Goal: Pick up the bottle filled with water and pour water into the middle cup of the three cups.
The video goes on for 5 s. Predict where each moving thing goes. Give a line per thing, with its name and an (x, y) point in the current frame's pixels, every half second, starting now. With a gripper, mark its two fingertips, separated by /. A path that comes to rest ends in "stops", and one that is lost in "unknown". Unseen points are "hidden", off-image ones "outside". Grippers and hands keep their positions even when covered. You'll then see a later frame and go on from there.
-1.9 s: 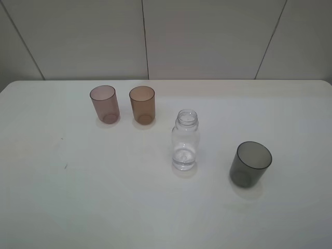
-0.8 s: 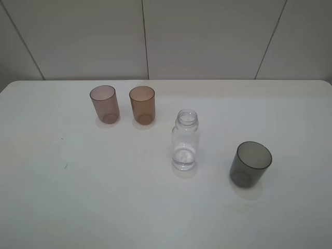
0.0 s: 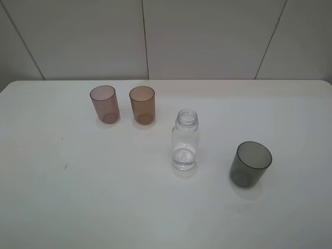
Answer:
black robot gripper: outside outside (305, 65)/(305, 56) (220, 99)/(251, 74) (192, 118)/(232, 92) (179, 134)/(222, 109) (167, 149)/(213, 127) (164, 152)/(210, 132) (165, 151)/(208, 132) (165, 149)/(207, 132) (166, 148)/(206, 132)

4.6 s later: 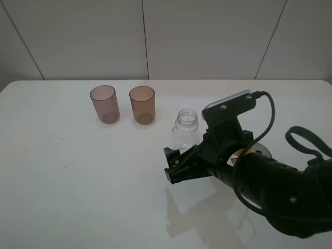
clear plastic bottle: (185, 141) (185, 141) (185, 141) (185, 141) (185, 141) (185, 141) (185, 141) (184, 141) (175, 119) (175, 90) (177, 82)
black robot gripper: (165, 149)/(206, 132) (167, 148)/(206, 132) (168, 147)/(206, 132) (169, 146)/(205, 132) (169, 141)/(205, 129) (168, 142)/(204, 130) (167, 146)/(202, 134) (169, 146)/(196, 138) (160, 130)/(187, 118) (165, 97)/(187, 85) (168, 90)/(186, 76)

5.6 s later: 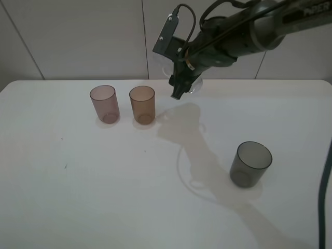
clear plastic bottle: (180, 73) (181, 68) (176, 62) (177, 69) (176, 74) (175, 74) (174, 71) (172, 69) (170, 69) stops
black robot gripper: (171, 82)/(186, 66) (174, 78)/(186, 61) (167, 75)/(178, 54) (167, 83)/(176, 60) (167, 88)/(172, 65) (169, 89)/(169, 64) (170, 86)/(166, 62) (171, 83)/(163, 60) (171, 83)/(161, 61) (171, 80)/(159, 59) (172, 79)/(158, 60)

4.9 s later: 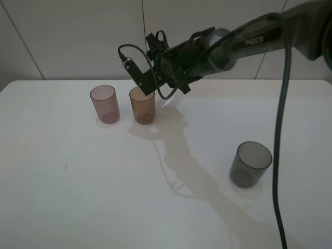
clear plastic bottle: (170, 67) (169, 67) (169, 67) (169, 66) (169, 65) (168, 63) (166, 62) (165, 62) (165, 62) (162, 64) (162, 54)
black robot gripper: (172, 79)/(158, 60) (173, 78)/(157, 59) (173, 78)/(157, 59) (174, 77)/(157, 59) (174, 75)/(156, 58) (173, 74)/(156, 56) (171, 73)/(153, 56) (172, 72)/(152, 56) (172, 72)/(152, 57) (169, 73)/(148, 59) (166, 67)/(153, 46)

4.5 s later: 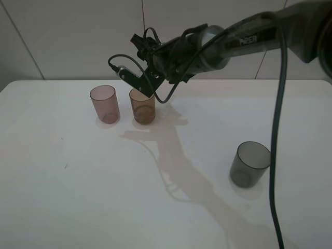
clear plastic bottle: (162, 64) (162, 53) (162, 43) (170, 48) (185, 63) (199, 81) (198, 99) (198, 105) (200, 106) stops
black robot gripper: (169, 73)/(148, 59) (166, 67)/(154, 46) (162, 61)/(159, 32) (165, 60)/(175, 36) (173, 65)/(196, 54) (183, 87)/(209, 80) (185, 104)/(209, 97) (186, 110)/(209, 102) (184, 110)/(214, 100) (185, 79)/(219, 67) (205, 56)/(235, 38)

